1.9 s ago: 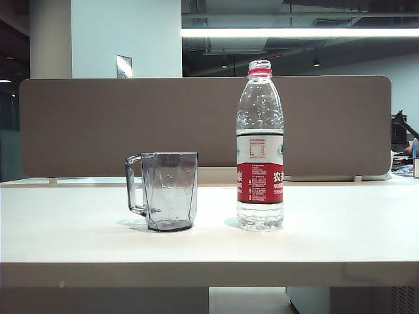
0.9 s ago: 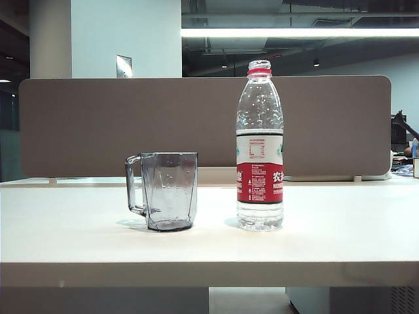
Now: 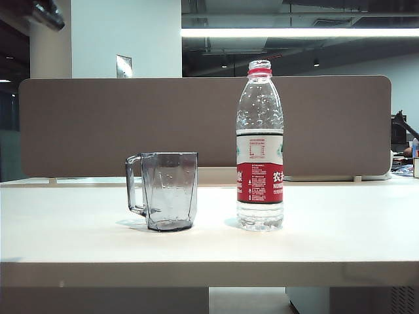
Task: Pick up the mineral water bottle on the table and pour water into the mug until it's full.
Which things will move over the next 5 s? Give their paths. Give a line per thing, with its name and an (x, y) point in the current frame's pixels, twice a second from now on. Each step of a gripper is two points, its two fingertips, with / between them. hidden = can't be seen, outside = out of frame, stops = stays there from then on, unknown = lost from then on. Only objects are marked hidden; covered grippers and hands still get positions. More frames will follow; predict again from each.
robot's left gripper: (59, 28)/(59, 28) (48, 14)/(48, 14) stops
robot's right gripper: outside outside outside outside outside outside (387, 67)/(389, 67) (373, 146)/(375, 146) (351, 122)/(352, 122) (323, 153)/(338, 154) (295, 181)/(326, 183)

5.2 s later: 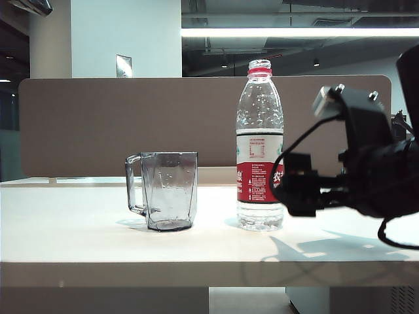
clear water bottle with red and white label: (260, 147) (260, 147) (260, 147) (259, 147) (254, 147) (249, 151) (255, 163) (254, 144) (253, 128) (254, 125) (257, 124)
robot's right gripper: (275, 195)/(327, 198) (245, 171)/(293, 176) (229, 174)/(275, 179) (236, 174)/(266, 177) (241, 177)/(262, 174) (250, 182)/(267, 169) (265, 186)/(275, 165) (268, 164)/(273, 143) (271, 143)/(273, 121) (274, 136)/(275, 113) (279, 135)/(280, 112)

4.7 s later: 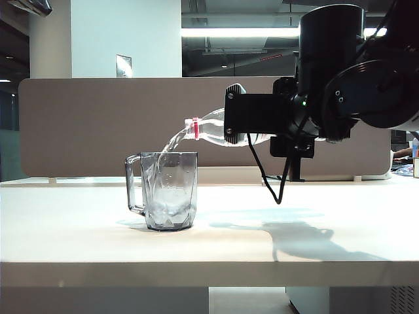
clear water bottle with red and white label: (257, 124) (257, 124) (258, 124) (258, 123) (252, 123) (247, 121) (253, 114) (272, 130) (283, 146) stops
robot's right gripper: (278, 136)/(279, 112) (279, 135)/(280, 112) (280, 134)/(279, 111) (280, 132)/(279, 109) (272, 131)/(272, 108) (268, 133)/(270, 110) (260, 131)/(272, 110) (263, 155)/(288, 151) (265, 181)/(291, 182) (251, 202)/(296, 202) (276, 206)/(331, 201)

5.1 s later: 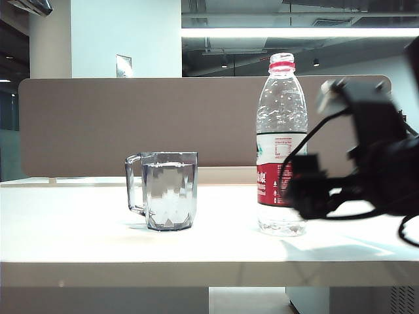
robot's left gripper: (48, 13)/(48, 13) (48, 12)/(48, 12) (48, 12)/(48, 12) (48, 12)/(48, 12) (48, 12)/(48, 12) (47, 12)/(47, 12) outside outside outside stops
robot's right gripper: (284, 196)/(341, 193) (342, 124)/(345, 125) (358, 130)/(360, 131) outside outside outside stops

